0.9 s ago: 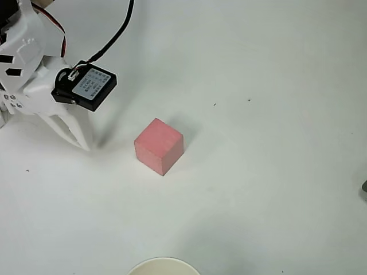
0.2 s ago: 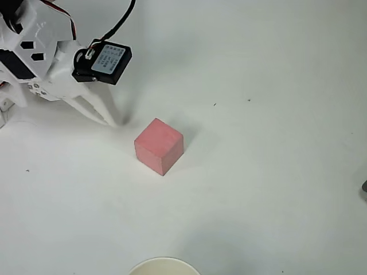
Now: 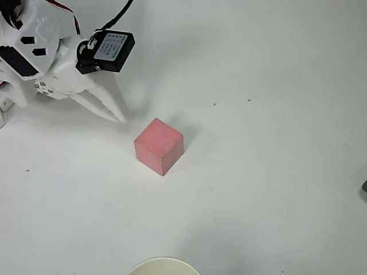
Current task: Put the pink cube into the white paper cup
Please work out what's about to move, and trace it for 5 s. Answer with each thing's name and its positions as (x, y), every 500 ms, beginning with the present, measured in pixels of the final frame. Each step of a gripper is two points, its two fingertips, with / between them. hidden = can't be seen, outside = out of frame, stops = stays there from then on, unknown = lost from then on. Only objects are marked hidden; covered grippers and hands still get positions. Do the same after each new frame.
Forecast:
pink cube: (159, 147) (159, 147) (159, 147) (159, 147) (159, 147) (160, 146) (161, 146) (168, 151) (169, 166) (172, 193) (170, 222)
white gripper: (120, 121)/(126, 122) (137, 107)/(144, 107) (140, 118)/(159, 119) (122, 122)/(162, 125) (125, 132)/(175, 135) (132, 138)/(179, 143) (138, 142)/(180, 150) (146, 146)/(188, 155) (143, 161)/(191, 170) (144, 188)/(195, 199) (141, 216)/(194, 230)

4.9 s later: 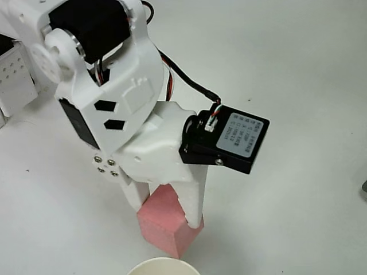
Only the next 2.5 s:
pink cube: (170, 220) (168, 230) (165, 240) (161, 254) (153, 270) hidden
white gripper: (142, 214)/(194, 227) (138, 223)/(192, 239) (135, 233)/(190, 250) (130, 246)/(186, 263) (125, 263)/(178, 274) (110, 266)/(177, 274)

